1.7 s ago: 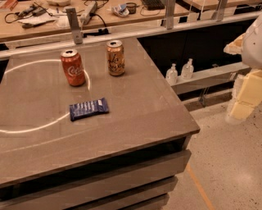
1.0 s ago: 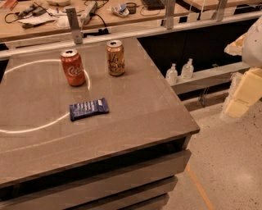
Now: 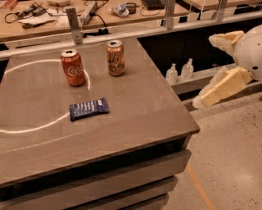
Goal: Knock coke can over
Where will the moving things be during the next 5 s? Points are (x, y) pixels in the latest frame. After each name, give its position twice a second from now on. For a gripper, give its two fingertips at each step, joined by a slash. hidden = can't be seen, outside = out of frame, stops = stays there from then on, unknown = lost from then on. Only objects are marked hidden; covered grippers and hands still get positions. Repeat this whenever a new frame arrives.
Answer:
robot gripper: (195, 104)/(210, 39) (171, 102)/(188, 40) (152, 103)/(171, 45) (138, 107)/(162, 53) (130, 110)/(155, 59) (119, 108)/(144, 62) (105, 102)/(130, 59) (94, 100)/(119, 59) (84, 99)/(108, 59) (77, 96)/(101, 58) (72, 93)/(98, 57)

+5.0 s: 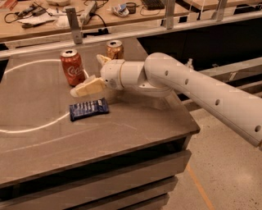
red Coca-Cola can: (73, 68) (73, 68) (73, 68) (71, 68) (72, 68) (71, 59) (65, 58) (62, 57) (57, 58) (52, 60) (51, 60)
robot gripper: (72, 93)/(98, 57) (68, 89)/(92, 57) (63, 85)/(86, 57) (66, 76)/(77, 63) (68, 75)/(78, 62) (70, 69)/(76, 51) (68, 70)/(70, 47) (66, 71)/(65, 44) (62, 70)/(56, 42) (59, 70)/(47, 42) (59, 70)/(45, 42)

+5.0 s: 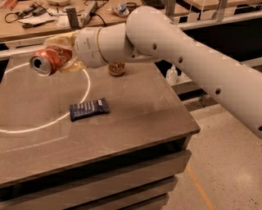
red Coca-Cola can: (51, 60) (51, 65) (52, 66) (53, 65) (50, 69) (47, 74) (40, 80) (32, 86) (32, 83) (36, 77) (36, 75)
robot gripper: (59, 70)/(45, 42) (59, 73)/(44, 48) (58, 72)/(43, 53) (56, 71)/(43, 56) (51, 73)/(39, 62) (46, 77)/(36, 72) (38, 79)/(30, 81) (30, 82)/(22, 89) (31, 82)/(21, 83) (34, 79)/(24, 72) (41, 80)/(22, 68)

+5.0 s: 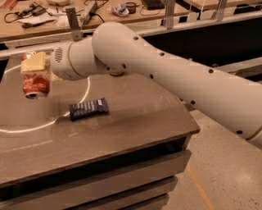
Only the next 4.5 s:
red Coca-Cola can: (36, 75) (43, 90) (51, 101) (56, 108) (56, 109) (64, 107) (71, 106) (73, 106) (71, 106) (75, 106)
blue snack bar: (89, 109) (89, 109) (89, 109) (89, 109) (89, 109) (95, 108) (106, 107) (115, 107) (120, 107) (124, 107)
robot gripper: (41, 80)/(22, 68) (52, 92)/(29, 82) (61, 101)/(37, 93) (67, 107)/(43, 100) (67, 108)/(43, 101) (75, 106)/(49, 100) (86, 107)/(42, 89) (95, 108)/(37, 77) (99, 110)/(54, 72) (104, 107)/(70, 65)

